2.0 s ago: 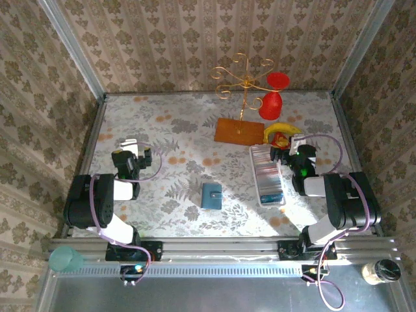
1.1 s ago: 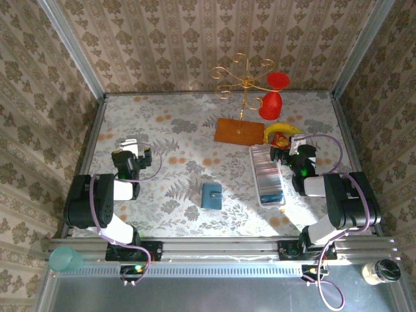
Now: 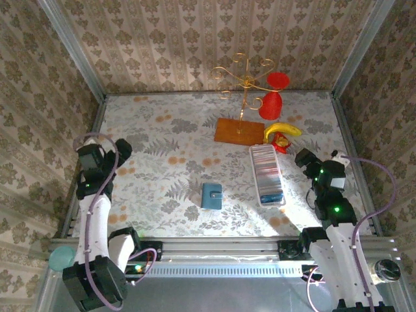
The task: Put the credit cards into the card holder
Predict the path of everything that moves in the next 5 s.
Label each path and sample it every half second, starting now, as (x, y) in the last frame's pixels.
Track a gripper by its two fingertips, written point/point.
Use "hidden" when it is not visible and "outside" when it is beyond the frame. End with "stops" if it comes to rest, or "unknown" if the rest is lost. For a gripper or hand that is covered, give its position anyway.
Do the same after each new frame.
blue card holder: (212, 196) (212, 196) (212, 196) (212, 196) (212, 196) (213, 195) (213, 195) (214, 193) (209, 175) (206, 171) (205, 169)
robot's left gripper: (107, 159)/(124, 143) (160, 169)/(179, 163) (183, 197)/(195, 193) (185, 197)/(196, 194) (189, 198)/(198, 194) (198, 203)/(207, 201) (204, 197)/(209, 195) (209, 193)/(209, 192) (203, 175)/(204, 175) (198, 171)/(198, 171) (198, 170)/(198, 170)
robot's right gripper: (305, 151)/(323, 166) (275, 166)/(289, 174) (226, 190)/(230, 190) (220, 187)/(220, 187) (223, 192)/(223, 192) (224, 191)/(224, 191) (224, 191)/(224, 191) (225, 191)/(225, 191) (222, 181)/(229, 182) (209, 171)/(219, 173) (203, 170)/(214, 173)

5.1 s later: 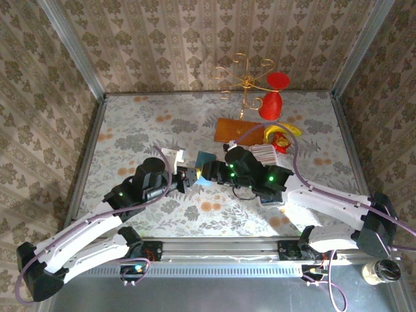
blue card holder: (205, 168) (201, 167) (201, 171) (205, 176) (206, 180) (206, 189) (206, 198) (207, 199) (209, 197) stops
robot's left gripper: (198, 170)/(198, 170) (195, 169)/(195, 169) (194, 173)/(194, 173) (199, 176)/(199, 176) (200, 179)/(200, 178) (201, 192)/(203, 192) (189, 201)/(200, 199) (194, 195)/(208, 192) (196, 193)/(211, 191) (197, 190)/(204, 189) (197, 197)/(198, 196)
robot's right gripper: (204, 171)/(214, 173) (217, 174)/(224, 176) (219, 175)/(231, 178) (216, 179)/(225, 181) (223, 179)/(223, 179) (223, 190)/(223, 190) (223, 201)/(223, 201) (222, 195)/(222, 195) (221, 193)/(221, 193) (227, 195)/(227, 195) (240, 192)/(240, 192)

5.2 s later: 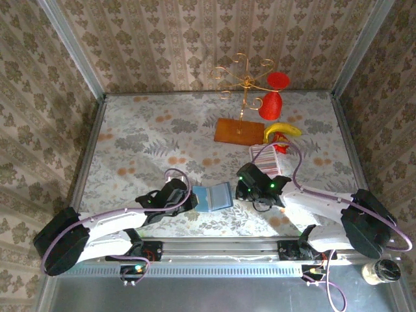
robot's right gripper: (239, 192)/(240, 193) (236, 193)/(242, 193) (220, 206)/(227, 206) (218, 205)/(226, 205) (216, 206)/(225, 206) (208, 205)/(217, 206) (203, 202)/(212, 205) (200, 200)/(208, 203) (206, 198)/(213, 202) (221, 199)/(232, 203) (219, 202)/(230, 205)

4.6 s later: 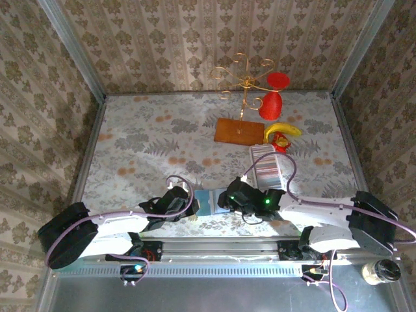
robot's left gripper: (198, 203)/(198, 203) (198, 203)/(198, 203) (198, 203)/(198, 203) (198, 204)/(198, 204) (198, 204)/(198, 204) (194, 204)/(200, 203) (179, 204)/(183, 203) (174, 204)/(176, 203) (191, 189)/(192, 189) (201, 190)/(201, 190) (204, 195)/(204, 194)
robot's right gripper: (222, 201)/(233, 204) (219, 203)/(230, 206) (221, 206)/(233, 209) (217, 206)/(230, 208) (214, 202)/(227, 204) (206, 198)/(217, 201) (197, 199)/(209, 202) (195, 195)/(208, 196) (237, 186)/(251, 161) (272, 205)/(269, 183) (272, 201)/(267, 182)

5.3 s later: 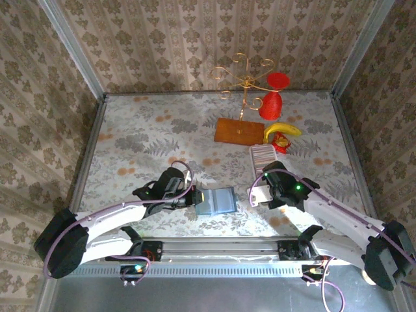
blue credit card: hidden hidden hidden hidden hidden hidden (240, 175) (234, 181) (224, 190) (217, 198) (217, 199)
robot's right gripper: (270, 198)/(265, 179) (271, 198)/(266, 179) (270, 196)/(267, 185) (270, 194)/(269, 190) (272, 194)/(272, 193) (273, 193)/(273, 193) (257, 175)/(257, 175) (229, 190)/(229, 190) (220, 195)/(220, 195) (218, 198)/(218, 198) (219, 198)/(219, 198)

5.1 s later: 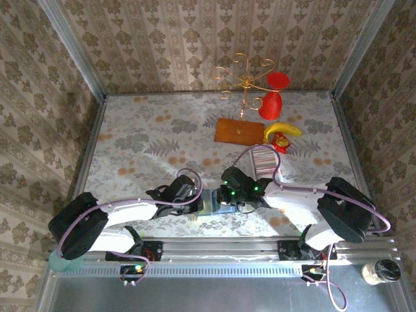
robot's left gripper: (203, 205)/(203, 204) (203, 205)/(203, 205) (203, 205)/(203, 205) (203, 205)/(203, 205) (203, 205)/(204, 205) (204, 205)/(204, 205) (204, 205)/(204, 205) (202, 206)/(204, 205) (196, 204)/(205, 203) (187, 207)/(192, 206) (188, 208)/(190, 207)

